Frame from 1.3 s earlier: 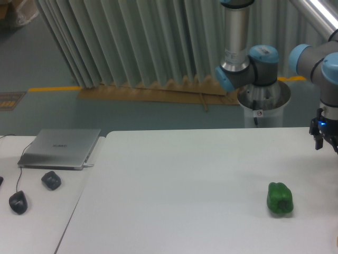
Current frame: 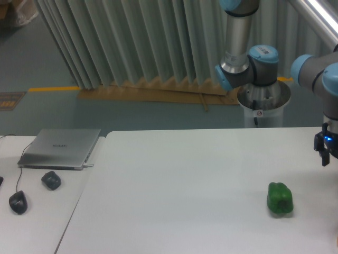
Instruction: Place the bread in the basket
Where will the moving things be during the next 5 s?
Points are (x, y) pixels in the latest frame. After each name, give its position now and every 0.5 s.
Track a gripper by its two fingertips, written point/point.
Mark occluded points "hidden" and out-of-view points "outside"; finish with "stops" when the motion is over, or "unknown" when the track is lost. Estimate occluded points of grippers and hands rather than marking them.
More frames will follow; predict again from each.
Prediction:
golden bread roll: (337, 241) (337, 241) (337, 241) (337, 241) (337, 241) (335, 232) (329, 215) (324, 199) hidden hidden hidden
gripper: outside/(319, 167) outside/(327, 189) outside/(328, 205) outside/(336, 218) outside outside outside (332, 215)/(324, 209) (333, 184)/(325, 179) outside outside

